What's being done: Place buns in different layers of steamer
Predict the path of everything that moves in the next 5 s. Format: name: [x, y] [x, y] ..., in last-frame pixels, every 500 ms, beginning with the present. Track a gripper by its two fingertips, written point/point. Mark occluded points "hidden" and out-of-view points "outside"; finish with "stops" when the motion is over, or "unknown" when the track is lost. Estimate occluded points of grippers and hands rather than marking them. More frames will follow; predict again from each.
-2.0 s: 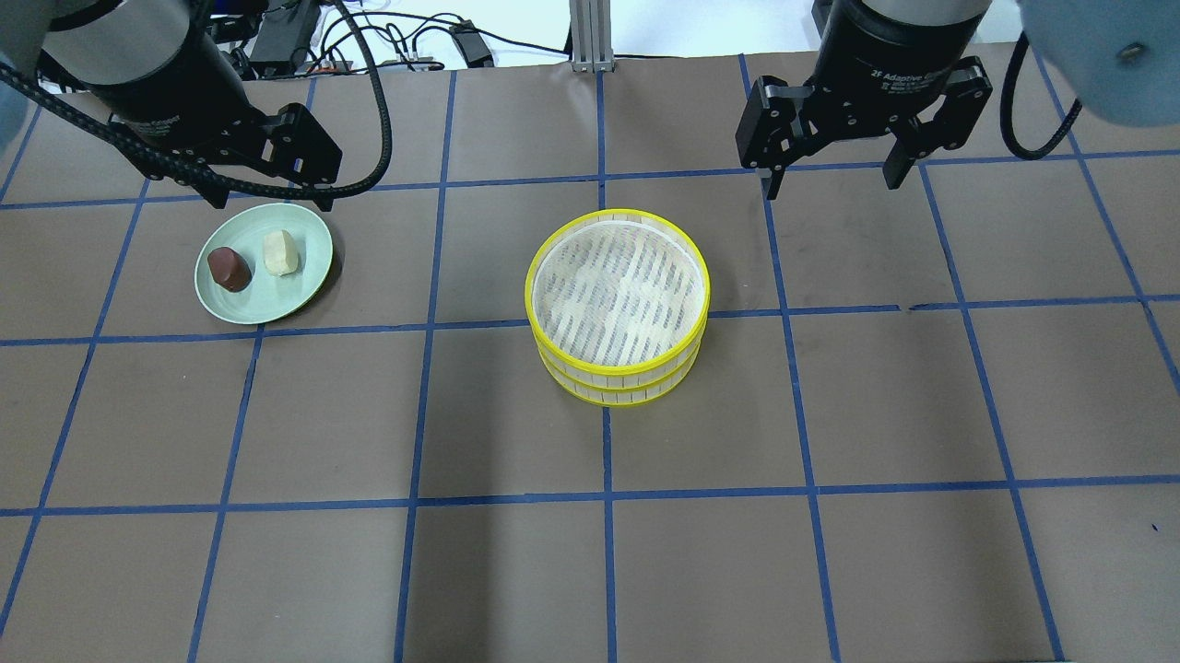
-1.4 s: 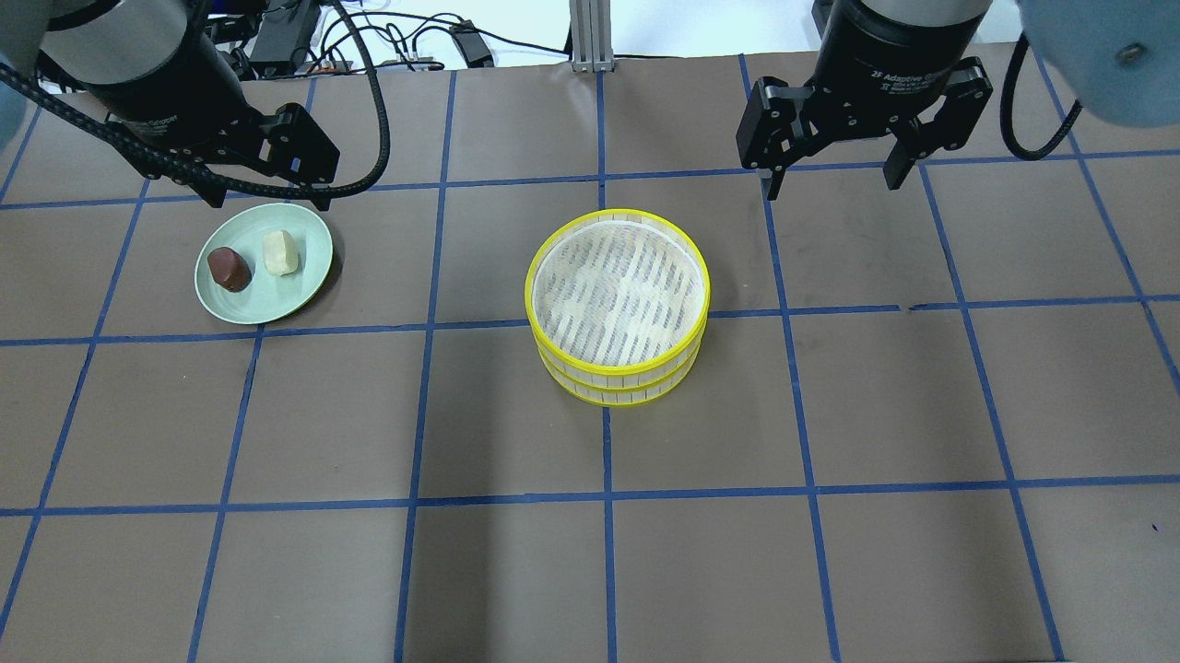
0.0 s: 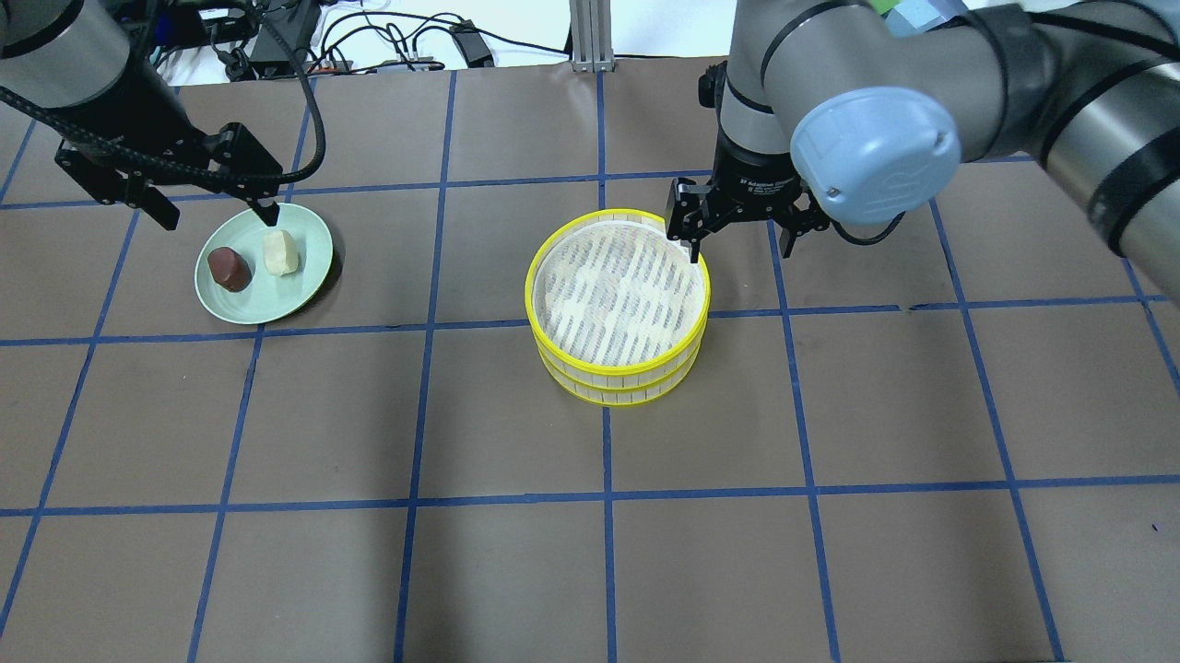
yellow-rimmed steamer tray: [618, 298] [620, 300] [622, 302] [624, 301] [627, 285] [630, 270] [731, 270] [806, 276] [824, 280] stops
white bun: [280, 252] [280, 252] [280, 252] [280, 252] [280, 252] [280, 252] [279, 254] [288, 239] [335, 210] [428, 205] [519, 231]
robot's left gripper: [175, 222]/[270, 218] [163, 230]/[246, 226] [202, 230]/[274, 226] [217, 240]/[281, 234] [229, 249]/[289, 242] [245, 245]/[303, 236] [259, 259]/[293, 254] [266, 247]/[277, 246] [331, 203]/[339, 202] [425, 199]/[431, 199] [525, 226]/[530, 227]
robot's right gripper: [699, 253]/[782, 249] [682, 294]/[752, 291] [691, 306]/[733, 305] [710, 304]/[717, 304] [712, 290]/[718, 290] [722, 275]/[729, 275] [828, 264]/[836, 263] [915, 264]/[923, 262] stops

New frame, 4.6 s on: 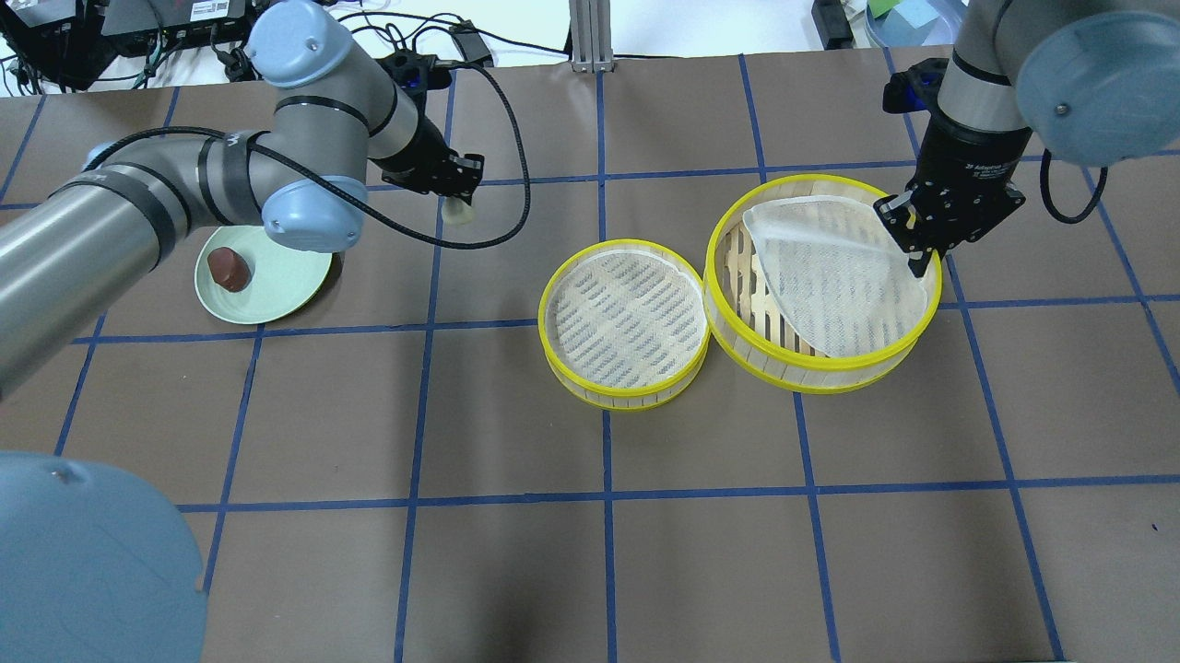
yellow-rimmed steamer tray: [822, 284] [821, 285] [819, 286] [818, 287] [817, 287] [780, 283] [730, 280] [676, 280] [629, 281] [627, 285] [625, 290]
white bun: [457, 208] [544, 241] [574, 256] [596, 268] [618, 281] [623, 284] [623, 284] hidden hidden hidden hidden
robot's left gripper: [457, 204]/[463, 203] [548, 237]/[554, 237] [582, 256]/[607, 259] [567, 254]/[632, 260] [580, 262]/[648, 265] [516, 241]/[582, 249] [378, 201]/[443, 206] [237, 212]/[305, 219] [172, 236]/[242, 238] [180, 247]/[246, 243] [194, 256]/[254, 249]
robot's right gripper: [916, 270]/[924, 269] [915, 271]/[923, 270] [914, 272]/[922, 271] [913, 273]/[921, 272] [911, 274]/[918, 273] [897, 276]/[904, 275] [801, 275]/[808, 274] [728, 283]/[735, 282] [717, 282]/[723, 282] [715, 288]/[722, 288] [707, 292]/[714, 292]

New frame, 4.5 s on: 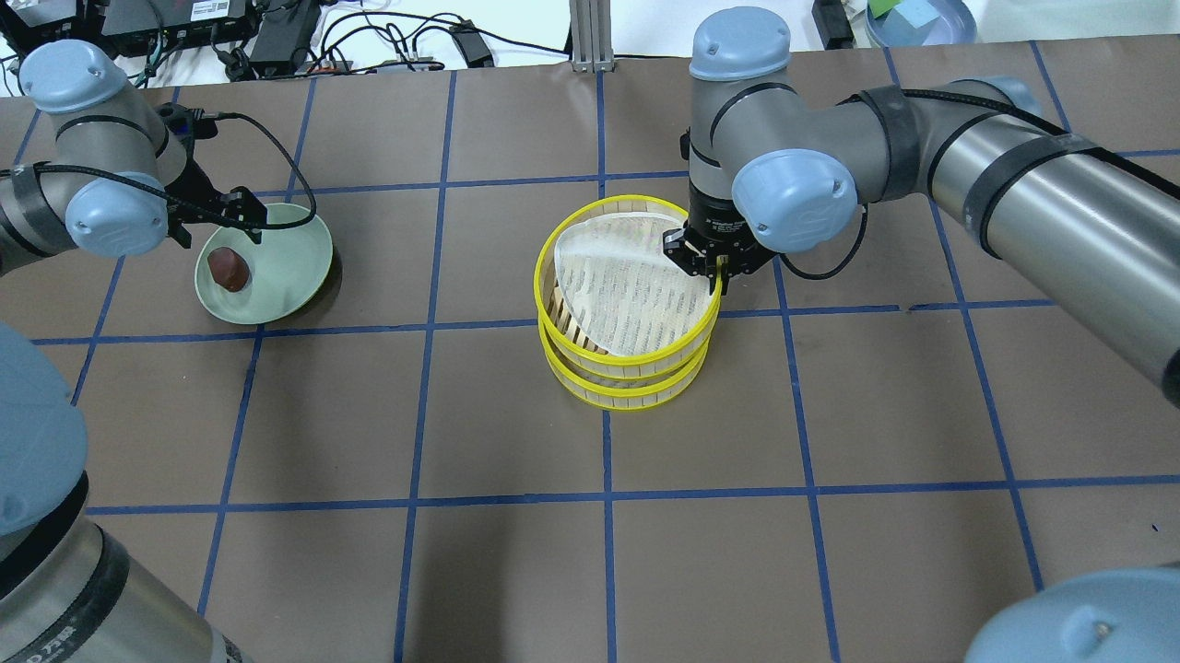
brown bun: [229, 269] [230, 270] [232, 270] [233, 262] [233, 244] [250, 224] [326, 197] [415, 196] [518, 219] [555, 264] [572, 276]
robot's left gripper: [180, 247]/[246, 243] [194, 256]/[254, 249] [201, 265]/[258, 259] [220, 269]/[245, 266] [223, 257]/[233, 256] [227, 216]/[232, 215] [298, 183]/[303, 181] [410, 175]/[415, 173] [513, 205]/[518, 203] [548, 254]/[553, 252] [560, 276]/[567, 274]
robot's right gripper: [715, 288]/[722, 288] [707, 292]/[714, 292] [708, 295]/[715, 295] [710, 298]/[716, 298] [708, 300]/[718, 300] [684, 287]/[746, 284] [699, 236]/[787, 234] [735, 210]/[841, 209] [780, 191]/[887, 192] [787, 190]/[895, 191] [789, 192]/[897, 191]

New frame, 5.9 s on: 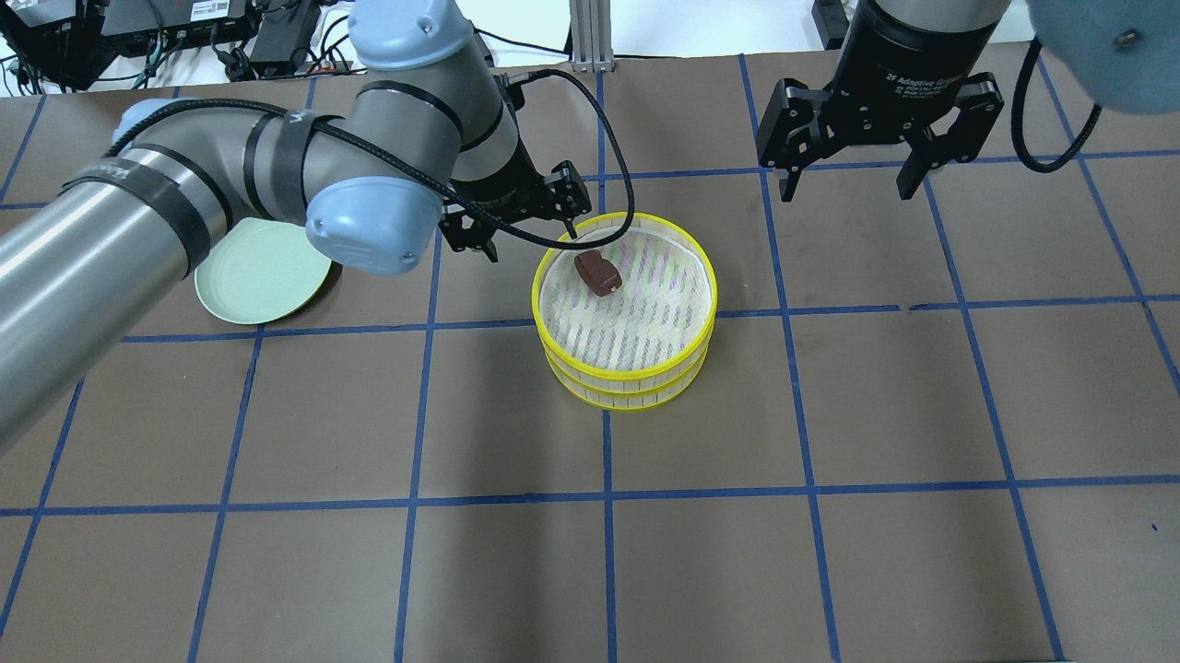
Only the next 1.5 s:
robot's left gripper: [493, 259]/[566, 237] [351, 199]/[430, 187] [228, 183]/[319, 170] [226, 191]/[321, 175]

